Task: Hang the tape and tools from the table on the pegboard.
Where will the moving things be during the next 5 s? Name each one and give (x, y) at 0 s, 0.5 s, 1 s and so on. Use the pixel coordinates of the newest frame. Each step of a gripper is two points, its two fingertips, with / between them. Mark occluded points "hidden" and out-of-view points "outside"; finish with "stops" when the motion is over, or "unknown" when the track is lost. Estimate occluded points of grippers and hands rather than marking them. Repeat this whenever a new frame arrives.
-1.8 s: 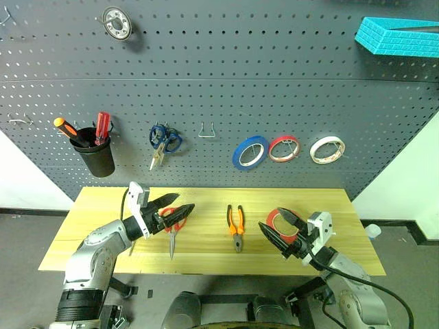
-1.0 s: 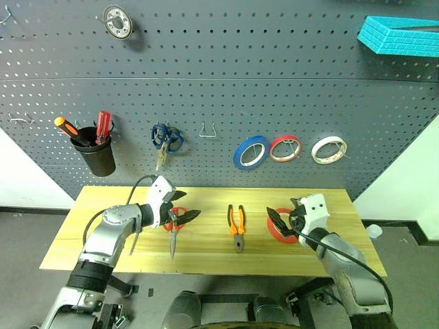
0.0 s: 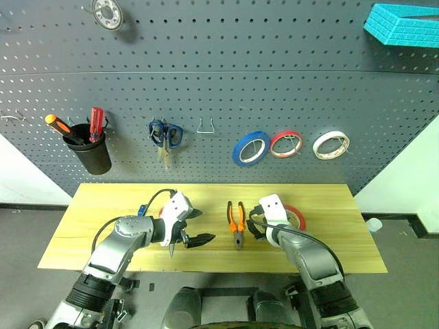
large red tape roll: (288, 222) (286, 217) (285, 211) (285, 210) (286, 210) (285, 209) (281, 210) (283, 212) (317, 197) (324, 182) (314, 143)
orange and black pliers: (237, 225) (235, 220) (233, 215) stops
red-handled scissors: (171, 226) (169, 222) (166, 219) stops
left gripper: (203, 212)/(215, 236) (201, 220)/(214, 244) (199, 228)/(212, 252) (198, 230)/(211, 255) (198, 231)/(211, 256) (198, 230)/(212, 255) (200, 230)/(213, 256) (199, 227)/(213, 252) (195, 205)/(209, 229) (201, 185)/(217, 210) (200, 175)/(217, 199)
right gripper: (248, 221)/(268, 206) (249, 223)/(269, 208) (250, 225)/(270, 210) (254, 219)/(275, 206) (257, 216)/(278, 206) (258, 219)/(275, 210) (262, 217)/(270, 212) (264, 218)/(272, 214) (293, 206)/(303, 201) (295, 186)/(308, 184) (283, 151)/(298, 146)

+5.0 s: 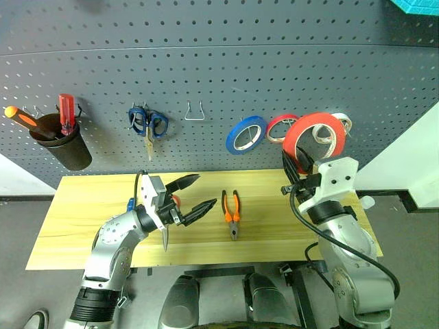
large red tape roll: (314, 143) (308, 147) (296, 144) (285, 138) (286, 136) (288, 135) (284, 135) (284, 134) (284, 134) (284, 132) (286, 129)
left gripper: (200, 175)/(217, 199) (198, 176)/(215, 200) (196, 176)/(214, 199) (195, 176)/(214, 199) (195, 174)/(214, 198) (193, 179)/(212, 202) (183, 194)/(201, 215) (176, 206)/(195, 223) (177, 211)/(197, 227) (181, 215)/(201, 231) (182, 217)/(202, 234)
right gripper: (283, 151)/(298, 146) (280, 155)/(293, 151) (271, 153)/(283, 149) (262, 148)/(273, 144) (251, 150)/(276, 141) (245, 155)/(276, 141) (243, 181)/(269, 175) (227, 206)/(252, 197) (221, 207)/(249, 199) (225, 200)/(254, 195) (220, 199)/(250, 196)

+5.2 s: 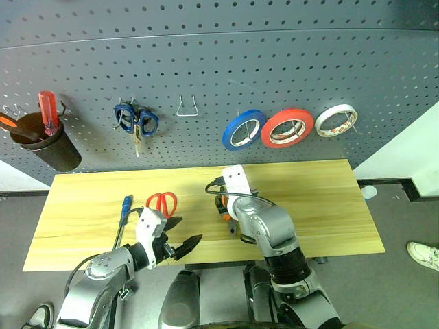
large red tape roll: (287, 128) (287, 123) (287, 119) (288, 119) (289, 118) (291, 118) (290, 121) (286, 131) (283, 136) (290, 139) (290, 139)
orange and black pliers: (230, 212) (229, 210) (228, 208) (225, 203) (221, 199) (220, 199) (226, 200) (228, 159) (209, 94) (197, 79) (193, 78)
left gripper: (182, 218)/(202, 235) (183, 223)/(204, 241) (184, 225)/(204, 244) (184, 223)/(204, 242) (184, 221)/(204, 240) (184, 219)/(204, 239) (184, 211)/(203, 230) (189, 201)/(207, 220) (186, 185)/(205, 203) (189, 183)/(210, 200) (188, 185)/(210, 202)
right gripper: (217, 200)/(247, 197) (217, 205)/(243, 201) (219, 210)/(237, 206) (217, 207)/(234, 203) (214, 203)/(231, 199) (214, 206)/(230, 201) (218, 206)/(237, 200) (218, 166)/(240, 154) (197, 109)/(224, 94) (187, 92)/(213, 80) (183, 91)/(209, 79)

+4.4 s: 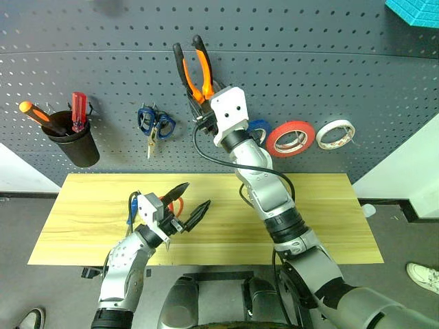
orange and black pliers: (198, 79) (194, 78) (190, 78) (190, 82) (192, 94) (194, 101) (199, 102) stops
left gripper: (189, 183)/(210, 200) (188, 185)/(210, 202) (188, 186)/(210, 203) (185, 182)/(209, 199) (178, 175)/(205, 193) (166, 164)/(198, 182) (163, 168)/(194, 185) (160, 167)/(191, 182) (155, 164)/(186, 178) (157, 172)/(185, 182) (157, 195)/(185, 200)
right gripper: (187, 93)/(213, 80) (184, 91)/(209, 79) (180, 90)/(205, 78) (178, 93)/(204, 80) (175, 102)/(204, 85) (175, 109)/(206, 90) (181, 118)/(211, 100) (193, 128)/(224, 110) (206, 138)/(238, 119) (211, 160)/(239, 137) (209, 188)/(229, 158)

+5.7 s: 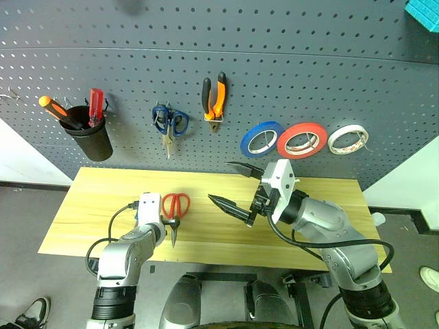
large red tape roll: (302, 141) (300, 141) (300, 141) (296, 140) (294, 140) stops
orange and black pliers: (214, 103) (213, 103) (213, 103) (209, 104) (207, 104) (206, 104) (201, 104) stops
red-handled scissors: (175, 217) (174, 217) (174, 217) (173, 217) (172, 217) (172, 217) (172, 218) (172, 219) (172, 219) (172, 208) (177, 193)
left gripper: (142, 213)/(176, 217) (154, 215)/(187, 218) (154, 218)/(185, 221) (155, 217)/(187, 219) (153, 218)/(183, 221) (156, 219)/(182, 222) (167, 221)/(175, 223) (167, 222)/(175, 223) (167, 223)/(175, 224) (167, 212)/(175, 213) (170, 196)/(178, 199)
right gripper: (208, 195)/(226, 163) (209, 193)/(228, 162) (207, 193)/(227, 163) (207, 195)/(228, 164) (207, 193)/(228, 164) (209, 196)/(229, 166) (211, 212)/(228, 180) (210, 211)/(228, 178) (210, 211)/(226, 177) (212, 210)/(227, 176) (213, 207)/(229, 174)

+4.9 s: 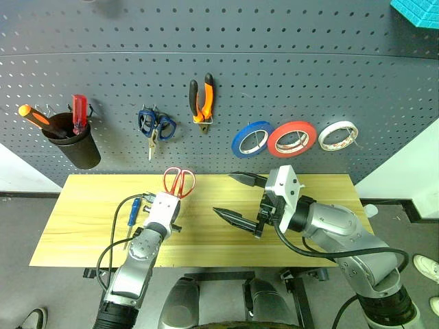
large red tape roll: (292, 140) (293, 140) (305, 143) stops
orange and black pliers: (202, 104) (203, 104) (216, 104) (217, 105) stops
red-handled scissors: (176, 196) (180, 183) (155, 168) (160, 150) (162, 147) (165, 144) (167, 140) (169, 135) (171, 133) stops
left gripper: (169, 199)/(178, 202) (172, 184)/(182, 187) (147, 168)/(160, 171) (152, 151)/(166, 155) (154, 149)/(167, 153) (156, 147)/(170, 151) (153, 148)/(173, 153) (150, 148)/(176, 155) (133, 158)/(166, 165) (110, 181)/(144, 183) (108, 190)/(142, 192)
right gripper: (213, 208)/(228, 174) (213, 206)/(229, 173) (214, 204)/(230, 171) (214, 204)/(229, 171) (214, 204)/(229, 171) (214, 203)/(229, 170) (214, 203)/(229, 170) (213, 203)/(229, 170) (211, 207)/(227, 174) (201, 220)/(214, 185) (187, 223)/(200, 189)

